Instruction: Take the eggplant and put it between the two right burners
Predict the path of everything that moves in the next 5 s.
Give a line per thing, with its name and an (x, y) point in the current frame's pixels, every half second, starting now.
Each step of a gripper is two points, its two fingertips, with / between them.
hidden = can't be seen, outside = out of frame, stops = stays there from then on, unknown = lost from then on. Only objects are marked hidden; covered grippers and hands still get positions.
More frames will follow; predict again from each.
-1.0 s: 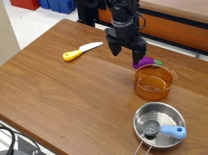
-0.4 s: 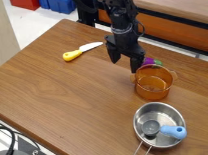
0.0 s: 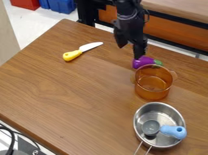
purple toy eggplant: (146, 63) (146, 63) (146, 63) (146, 63) (146, 63) (146, 63) (146, 62) (143, 58) (131, 47) (110, 58) (95, 90)
black robot gripper: (121, 48)/(137, 60) (126, 42)/(135, 55) (130, 46)/(136, 60) (135, 49)/(141, 62) (142, 54)/(149, 67) (141, 58)/(148, 67) (141, 59)/(147, 66) (137, 55)/(144, 63) (125, 44)/(131, 53) (103, 55)/(109, 64) (89, 86)/(91, 96)

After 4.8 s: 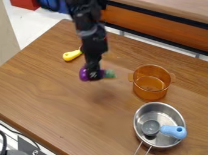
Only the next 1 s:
purple toy eggplant: (96, 74) (95, 109) (102, 126)
black robot gripper: (89, 71)/(94, 80) (90, 106)/(91, 116) (100, 124)/(97, 135)

